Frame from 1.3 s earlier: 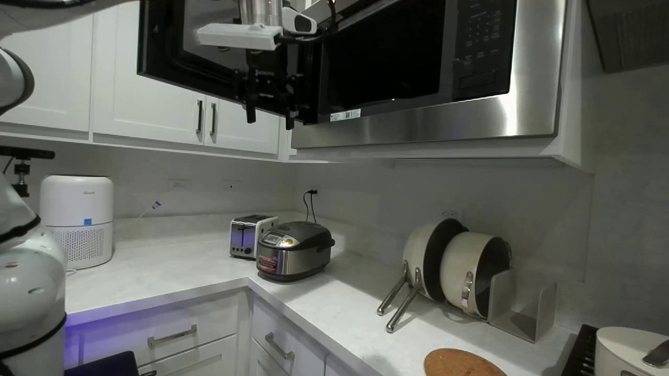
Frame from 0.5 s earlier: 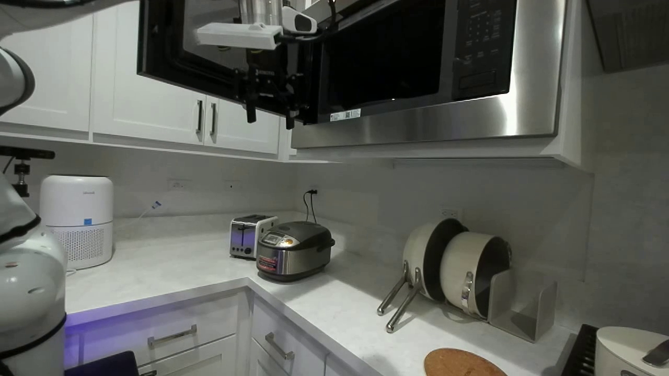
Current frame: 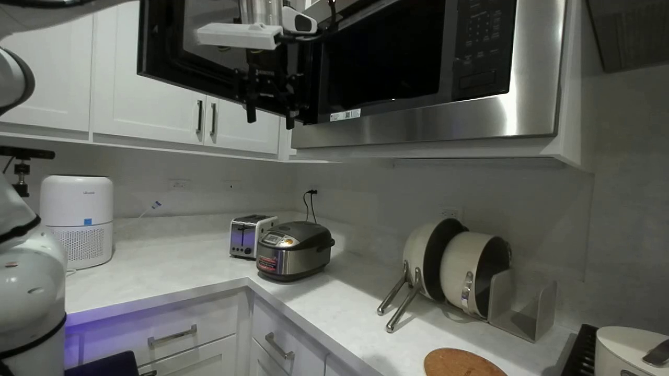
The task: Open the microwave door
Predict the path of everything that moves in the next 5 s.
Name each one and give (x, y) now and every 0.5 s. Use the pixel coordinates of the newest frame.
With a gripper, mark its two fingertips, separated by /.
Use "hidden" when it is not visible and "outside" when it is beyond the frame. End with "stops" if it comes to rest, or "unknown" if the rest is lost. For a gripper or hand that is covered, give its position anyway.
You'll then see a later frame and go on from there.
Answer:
gripper: (290, 128)/(254, 122) (286, 135)/(251, 128) (240, 147)/(201, 137) (176, 163)/(135, 147) (151, 183)/(109, 164) stops

